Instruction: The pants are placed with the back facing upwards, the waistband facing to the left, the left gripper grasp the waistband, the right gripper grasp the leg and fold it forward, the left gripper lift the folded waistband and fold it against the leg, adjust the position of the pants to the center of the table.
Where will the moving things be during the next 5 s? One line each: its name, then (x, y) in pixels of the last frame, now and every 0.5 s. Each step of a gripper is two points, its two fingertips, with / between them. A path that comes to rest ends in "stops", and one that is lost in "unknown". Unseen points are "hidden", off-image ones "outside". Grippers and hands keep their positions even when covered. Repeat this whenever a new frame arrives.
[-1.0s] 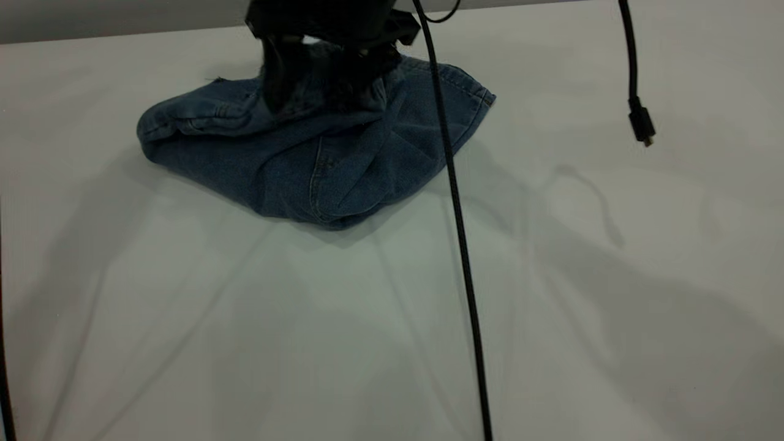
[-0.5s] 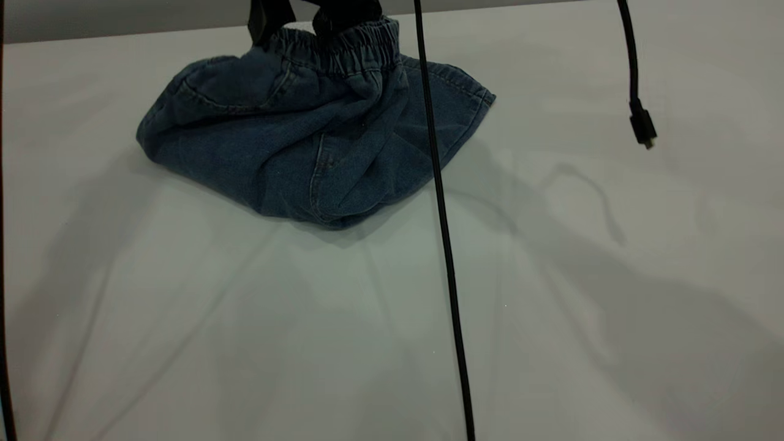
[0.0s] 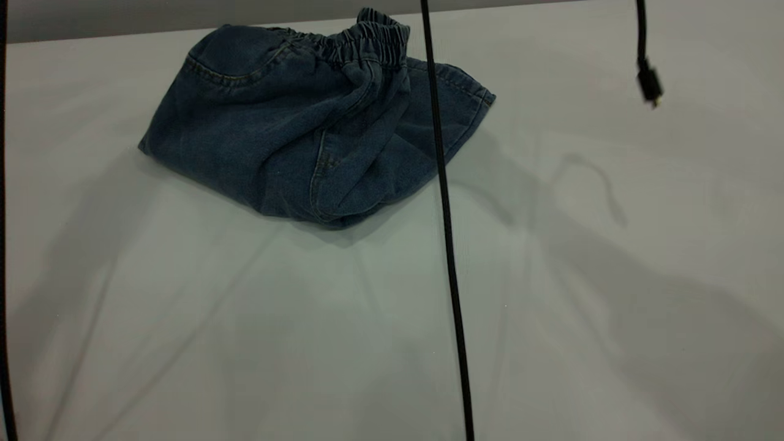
blue denim pants: (316, 120) (326, 122) (335, 124) (353, 130) (381, 153) (391, 165) stops
robot's right gripper: outside (302, 42)/(337, 25) (315, 103)/(343, 78) (364, 138)/(398, 116) (374, 167)/(420, 163) (367, 151)/(414, 157) outside outside outside outside outside

